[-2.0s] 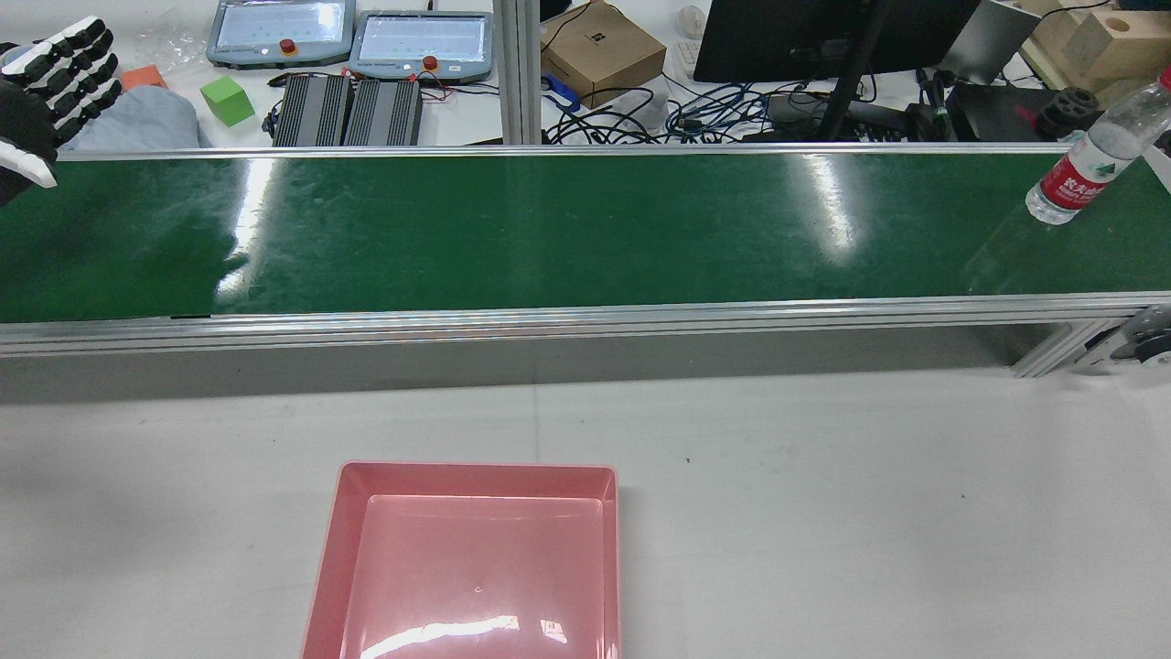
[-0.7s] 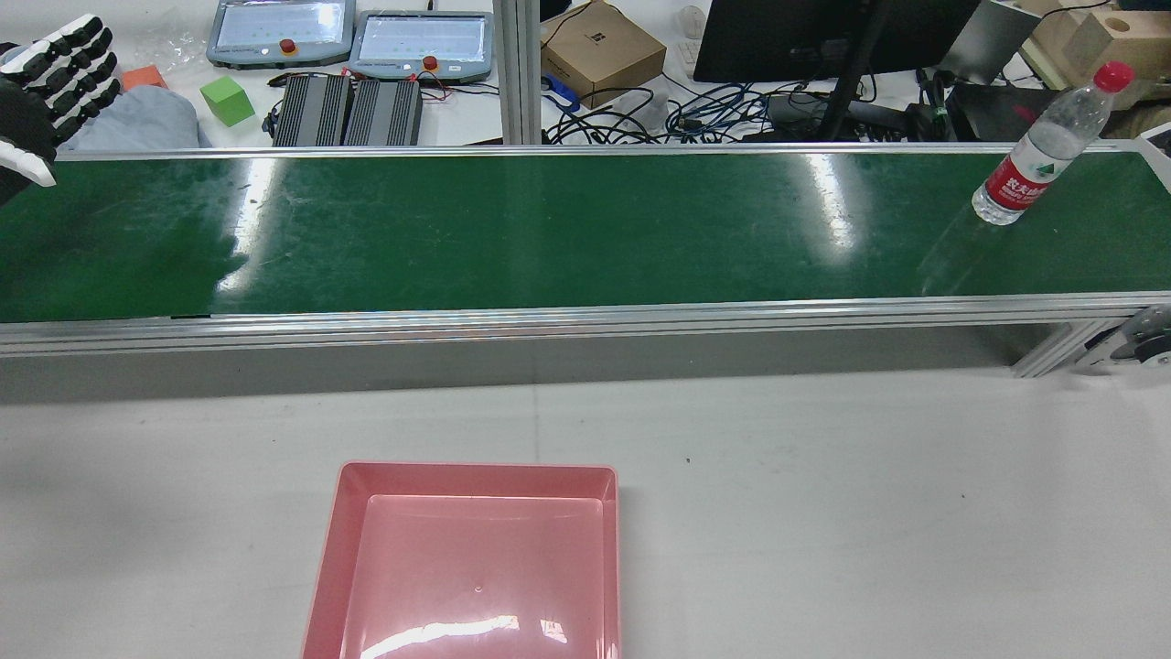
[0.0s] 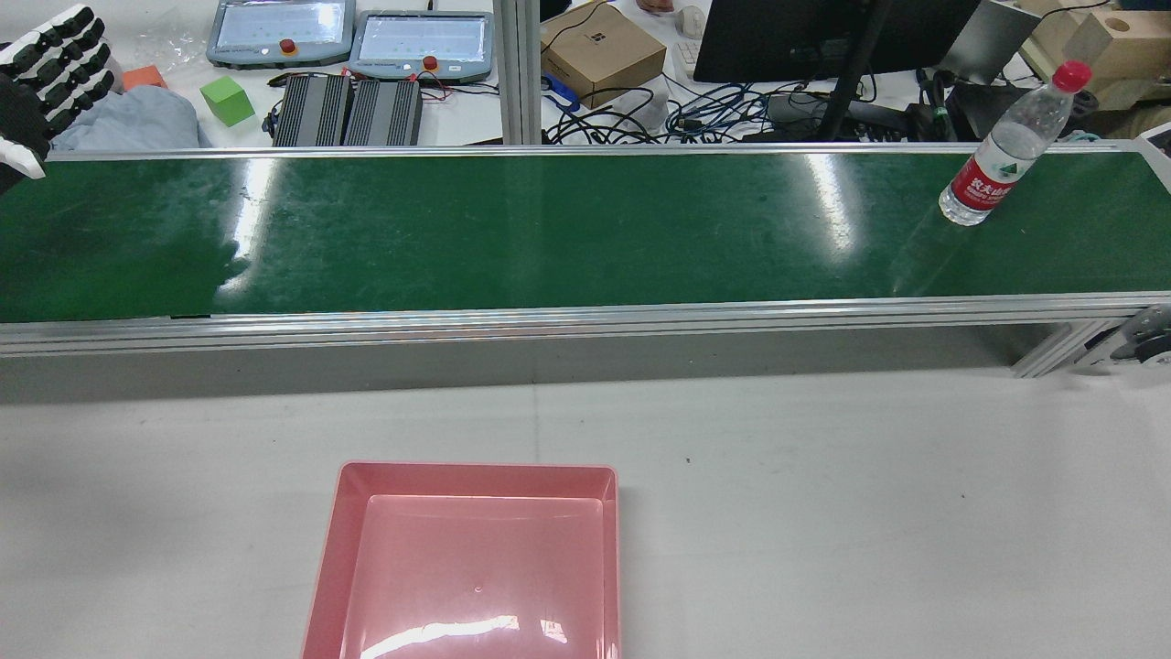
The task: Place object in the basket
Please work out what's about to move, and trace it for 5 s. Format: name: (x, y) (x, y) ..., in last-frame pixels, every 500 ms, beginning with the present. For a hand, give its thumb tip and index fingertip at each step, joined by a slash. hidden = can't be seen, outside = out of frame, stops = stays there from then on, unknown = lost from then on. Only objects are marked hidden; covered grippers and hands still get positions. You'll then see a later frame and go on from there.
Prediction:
clear water bottle with red cap: (1012, 148) (986, 148) (961, 148) (935, 146) (910, 146) (884, 146) (857, 146) (828, 146) (800, 146) (773, 146) (745, 146)

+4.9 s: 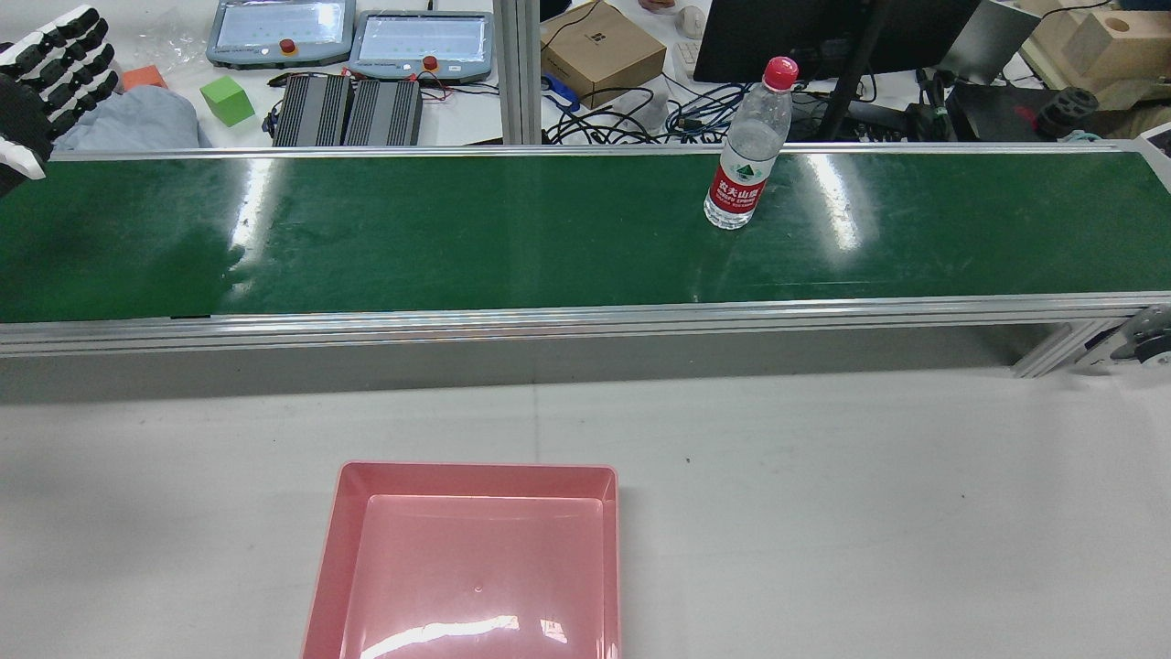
clear water bottle with red cap: (750, 146) (722, 146) (694, 146) (666, 146) (638, 147) (611, 148) (582, 148) (554, 148) (524, 148) (494, 148) (466, 148)
five-fingered robot hand: (42, 176)/(95, 9) (43, 177)/(99, 12) (43, 177)/(99, 11) (41, 175)/(95, 8) (41, 175)/(95, 8) (55, 180)/(110, 16) (78, 188)/(131, 28) (147, 172)/(182, 11) (194, 166)/(215, 4) (229, 180)/(241, 20) (275, 191)/(281, 30)

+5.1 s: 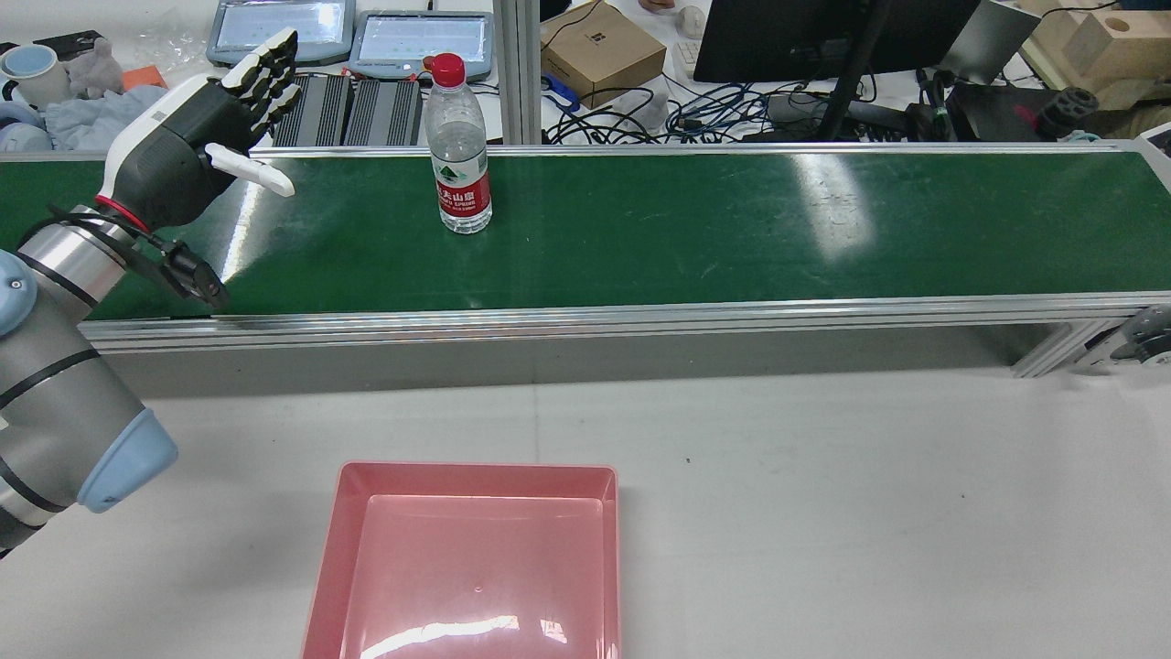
clear water bottle with red cap: (457, 148) (428, 148) (396, 148) (369, 148) (353, 144) (345, 130) (318, 145) (326, 219) (415, 357) (431, 390) (423, 402)
five-fingered robot hand: (291, 192)/(295, 31) (322, 198)/(324, 46) (345, 205)/(348, 59) (371, 203)/(373, 68) (384, 185)/(387, 71) (388, 144)/(385, 80) (368, 152)/(366, 102) (380, 237)/(384, 171) (469, 399)/(478, 303) (489, 432)/(497, 335) (473, 460)/(494, 340)

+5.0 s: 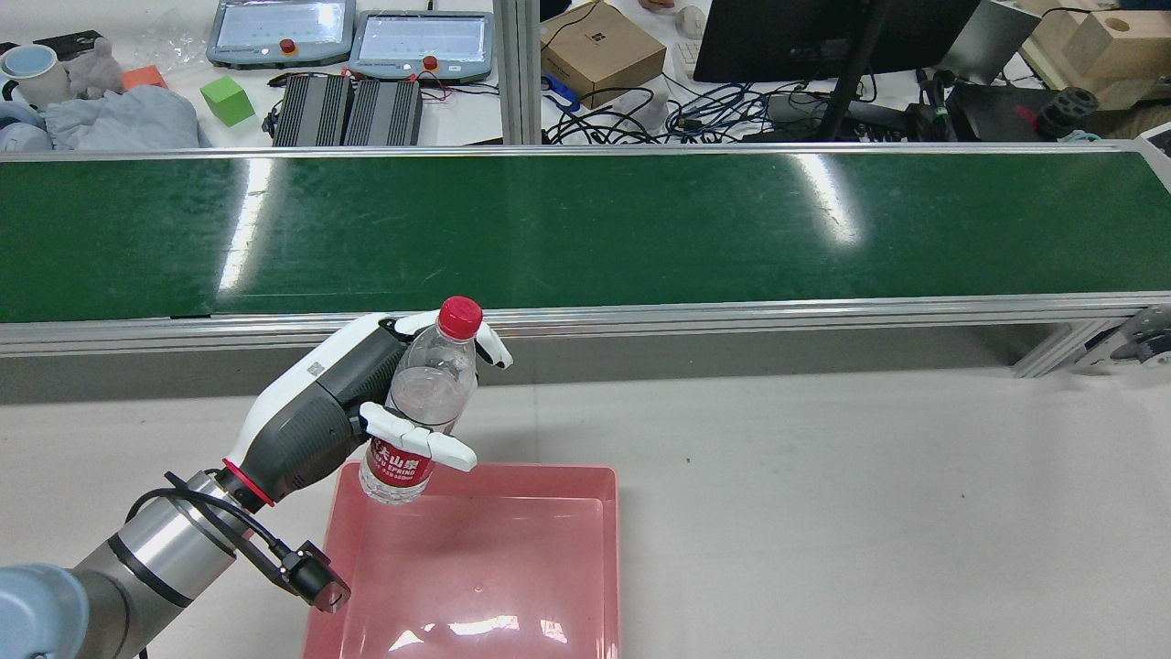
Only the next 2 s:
clear water bottle with red cap: (423, 403) (359, 549) (377, 605) stops
five-fingered robot hand: (472, 461)/(494, 341) (406, 481)/(474, 275) (378, 442)/(459, 271) (352, 382)/(459, 274) (349, 373)/(461, 278)

